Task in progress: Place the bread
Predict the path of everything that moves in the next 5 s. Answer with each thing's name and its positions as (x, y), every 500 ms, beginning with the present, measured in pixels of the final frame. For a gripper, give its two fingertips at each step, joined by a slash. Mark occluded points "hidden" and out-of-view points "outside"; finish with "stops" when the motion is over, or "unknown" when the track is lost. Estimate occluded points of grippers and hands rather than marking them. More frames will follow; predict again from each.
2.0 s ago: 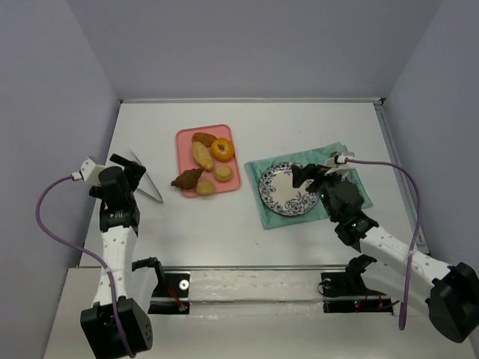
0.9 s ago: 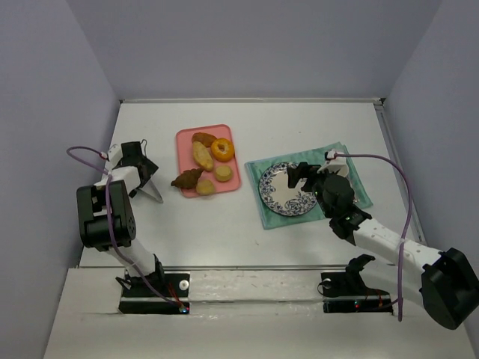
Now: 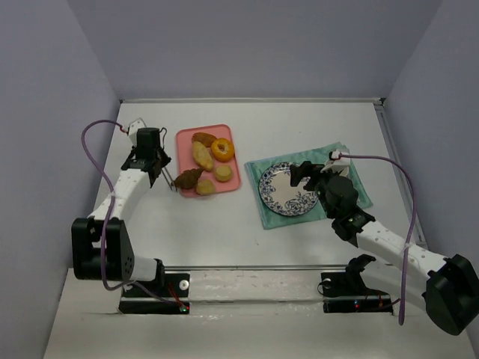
metal tongs: (156, 159) (194, 153) (199, 176) (188, 184) (187, 188) (188, 190) (189, 197) (193, 194) (246, 181) (283, 197) (286, 193)
dark brown croissant: (187, 179) (187, 179) hidden hidden hidden hidden hidden hidden (269, 156) (299, 180) (305, 184)
robot's left gripper: (156, 161)/(161, 158) (199, 155)/(212, 154) (194, 180)/(210, 177) (181, 188)/(198, 186) (181, 191)/(197, 191) (183, 190)/(200, 192) (182, 196)/(194, 198) (189, 188)/(195, 189) (233, 177)/(240, 178) (280, 194)/(287, 198) (278, 189)/(292, 197)
robot's right gripper: (291, 165)/(315, 164) (290, 165)/(314, 164) (289, 166)/(313, 164) (288, 167)/(312, 166) (288, 168)/(311, 167) (288, 169)/(312, 168) (288, 169)/(312, 168) (288, 169)/(312, 168) (308, 161)/(331, 166) (325, 162)/(347, 172) (325, 162)/(347, 172)

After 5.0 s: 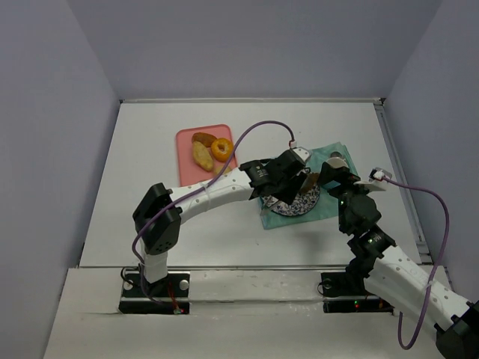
metal tongs: (286, 193) (255, 183) (203, 203) (198, 202) (201, 202) (202, 203) (213, 193) (249, 200) (261, 200) (241, 188) (219, 187)
small round bun: hidden hidden hidden hidden hidden hidden (228, 169) (266, 184) (273, 192) stops
robot's left gripper: (278, 189)/(292, 197) (246, 180)/(262, 185) (197, 204)/(214, 203) (189, 205)/(209, 202) (195, 202)/(211, 200) (198, 203)/(208, 202) (206, 190)/(216, 189) (248, 199)/(258, 201) (252, 199)/(269, 204) (238, 187)/(255, 191) (207, 189)/(226, 189)
robot's right gripper: (325, 162)/(347, 172) (322, 164)/(344, 173) (317, 166)/(340, 175) stops

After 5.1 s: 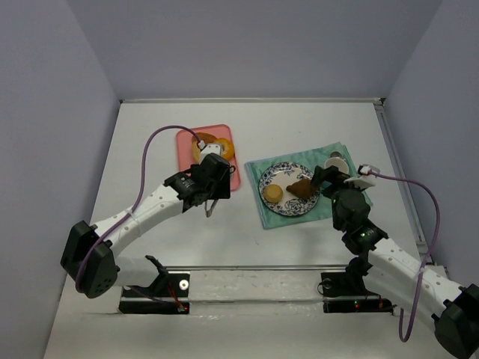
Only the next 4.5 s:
metal tongs: (215, 188) (216, 186) (220, 190) (229, 186) (253, 181) (233, 166) (201, 158) (151, 165) (150, 171) (150, 171)
small round bun: hidden hidden hidden (240, 166) (276, 170) (277, 174) stops
robot's left gripper: (207, 189)/(226, 190) (208, 188)/(225, 188) (214, 191)/(225, 191) (222, 184)/(232, 185) (258, 186)/(271, 191) (257, 182)/(273, 187) (161, 158)/(177, 152) (138, 171)/(155, 169) (127, 162)/(151, 155) (139, 159)/(161, 151)

